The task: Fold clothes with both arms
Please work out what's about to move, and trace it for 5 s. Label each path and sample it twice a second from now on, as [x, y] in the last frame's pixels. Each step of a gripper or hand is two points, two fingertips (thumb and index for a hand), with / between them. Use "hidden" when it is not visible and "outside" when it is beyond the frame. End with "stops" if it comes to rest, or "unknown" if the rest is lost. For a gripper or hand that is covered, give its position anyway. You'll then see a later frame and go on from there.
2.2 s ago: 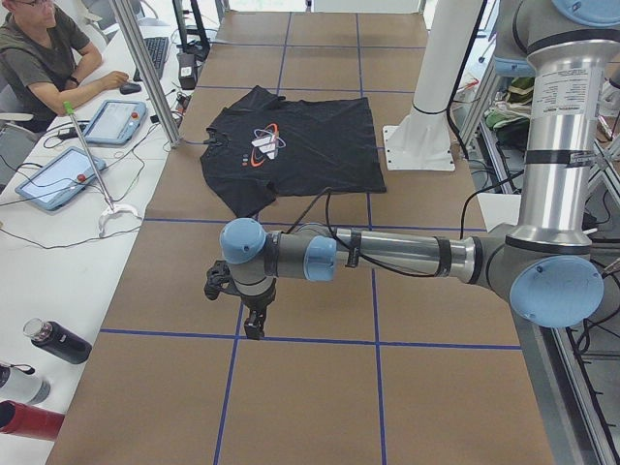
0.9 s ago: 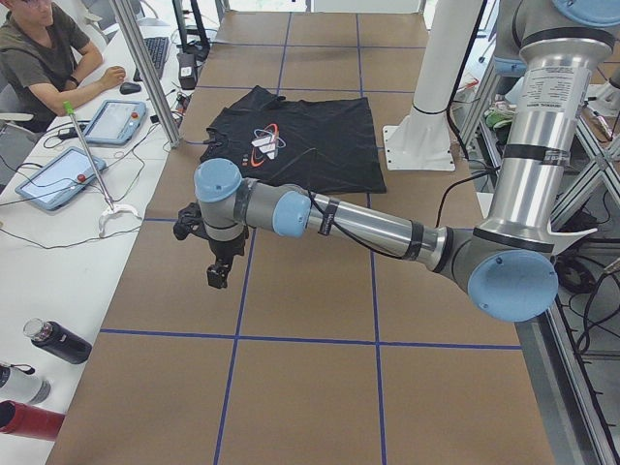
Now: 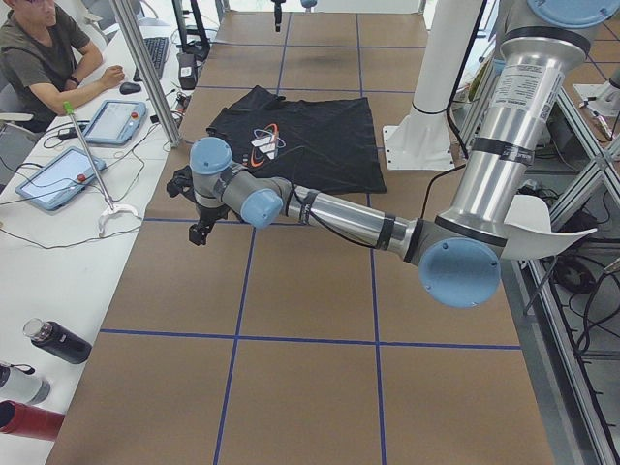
robot's left gripper: [203, 239]/[223, 216] [203, 223]/[220, 200] [204, 216]/[218, 191] [204, 216]/[218, 190] [204, 216]/[218, 191] [204, 216]/[218, 191] [204, 216]/[218, 191] [204, 220]/[218, 195] [205, 222]/[219, 197] [204, 221]/[218, 196] [217, 210]/[227, 187]
robot's right gripper: [280, 32]/[279, 27] [266, 58]/[263, 51] [260, 80]/[257, 72] [261, 89]/[258, 81] [261, 90]/[259, 83] [259, 88]/[259, 87] [256, 88]/[256, 88] [251, 96]/[251, 96] [245, 118]/[245, 118] [246, 126]/[246, 121] [249, 122]/[250, 113]

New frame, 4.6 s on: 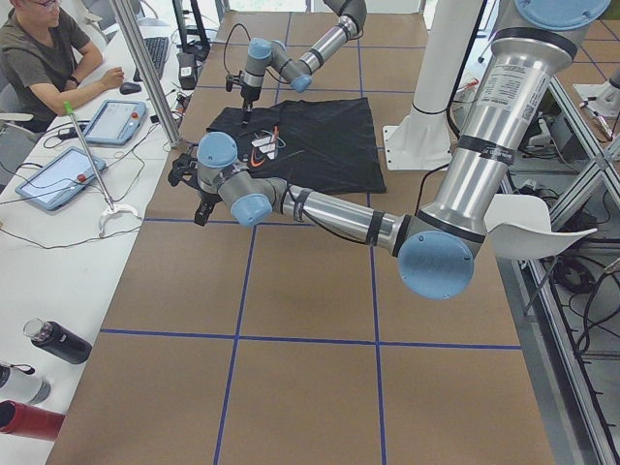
hand on the left: [116, 69]/[122, 71] [114, 65]/[120, 70] [112, 63]/[118, 69] [110, 65]/[116, 69] [107, 66]/[112, 70] [102, 67]/[107, 70] [100, 67]/[105, 71] [107, 68]/[114, 71] [112, 68]/[119, 72] stops
robot's left gripper: [205, 219]/[218, 194] [221, 208]/[230, 185] [230, 208]/[236, 187] [235, 217]/[240, 197] [236, 219]/[241, 200] [237, 218]/[241, 202] [237, 216]/[240, 204] [238, 212]/[239, 208] [239, 202]/[239, 202] [241, 177]/[241, 177] [235, 148]/[235, 148]
robot's right gripper: [246, 126]/[246, 120] [251, 120]/[251, 111] [256, 109]/[257, 102] [257, 107]/[258, 100] [257, 107]/[259, 100] [257, 107]/[258, 99] [257, 107]/[258, 99] [256, 107]/[258, 99] [256, 107]/[258, 99] [256, 105]/[258, 97] [262, 93]/[264, 87]

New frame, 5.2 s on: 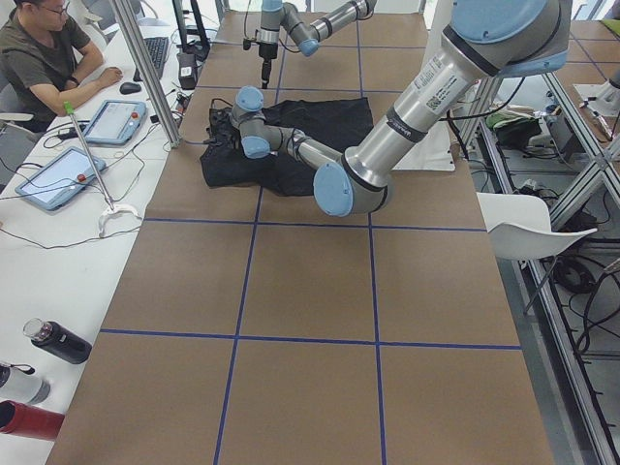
robot's left gripper: [232, 141]/[232, 141] [236, 135]/[236, 135] [237, 138]/[236, 123] [258, 149]/[256, 126] [287, 162]/[285, 137] [298, 160]/[296, 134] stops
robot's right gripper: [267, 88]/[269, 83] [272, 84]/[274, 79] [273, 83]/[275, 79] [283, 79]/[287, 76] [321, 80]/[323, 76] [348, 88]/[349, 82] [363, 95]/[362, 88] [366, 99]/[366, 91] stops

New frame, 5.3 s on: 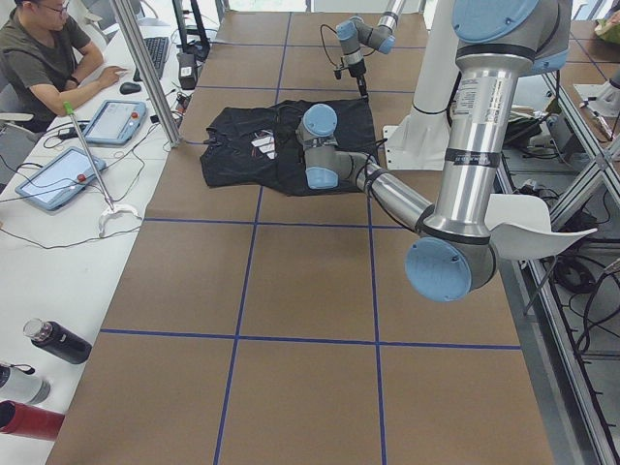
robot's left gripper: [300, 160]/[298, 134] [300, 160]/[298, 134] [300, 160]/[298, 134] [300, 160]/[299, 134] [331, 171]/[328, 146] [369, 177]/[363, 154] [380, 185]/[373, 163] [381, 190]/[374, 169] [383, 192]/[376, 172] stops
robot's right gripper: [369, 101]/[368, 96] [369, 101]/[369, 97] [369, 101]/[369, 98] [368, 98]/[368, 98] [362, 92]/[362, 92] [358, 87]/[358, 86] stops

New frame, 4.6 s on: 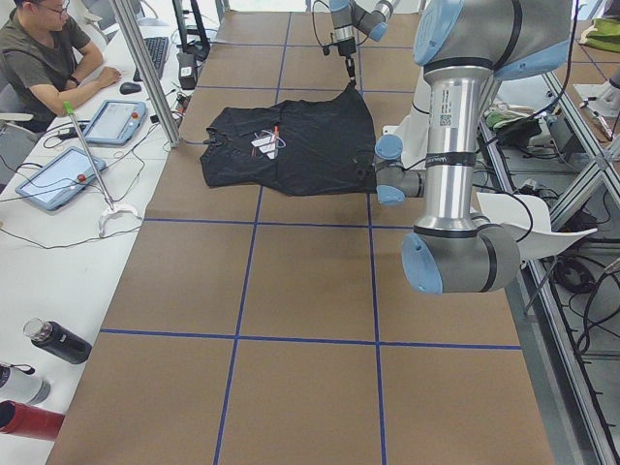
black printed T-shirt: [294, 146] [294, 146] [294, 145] [294, 145] [295, 145] [297, 144] [298, 142] [304, 141] [315, 140] [317, 140] [302, 142]
robot's left gripper: [383, 191]/[377, 174] [383, 190]/[377, 173] [382, 184]/[377, 171] [380, 181]/[378, 174] [379, 180]/[377, 176] [377, 177]/[377, 177] [381, 172]/[381, 171] [391, 165]/[391, 164] [409, 160]/[409, 159] [387, 148]/[387, 148] [343, 147]/[343, 146]
robot's right gripper: [356, 85]/[356, 85] [355, 83]/[355, 83] [355, 83]/[355, 83] [355, 83]/[355, 83] [355, 83]/[355, 83] [355, 83]/[355, 83] [359, 79]/[359, 79] [372, 69]/[372, 69] [386, 64]/[386, 64] [361, 65]/[362, 65] [330, 61]/[330, 61]

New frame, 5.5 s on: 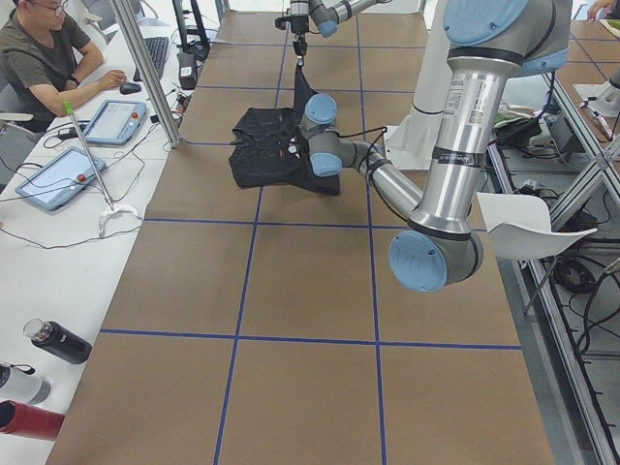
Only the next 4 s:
robot's left gripper: [305, 149]/[305, 149] [279, 160]/[279, 159] [266, 161]/[266, 160] [256, 160]/[256, 160] [262, 160]/[262, 159] [261, 167]/[261, 166] [253, 176]/[253, 175] [249, 173]/[249, 173] [248, 168]/[248, 167]
robot's right gripper: [304, 66]/[304, 66] [288, 63]/[288, 63] [276, 66]/[276, 66] [270, 70]/[270, 70] [272, 77]/[272, 77] [270, 78]/[270, 78] [267, 77]/[267, 77] [263, 77]/[263, 77] [261, 77]/[261, 77]

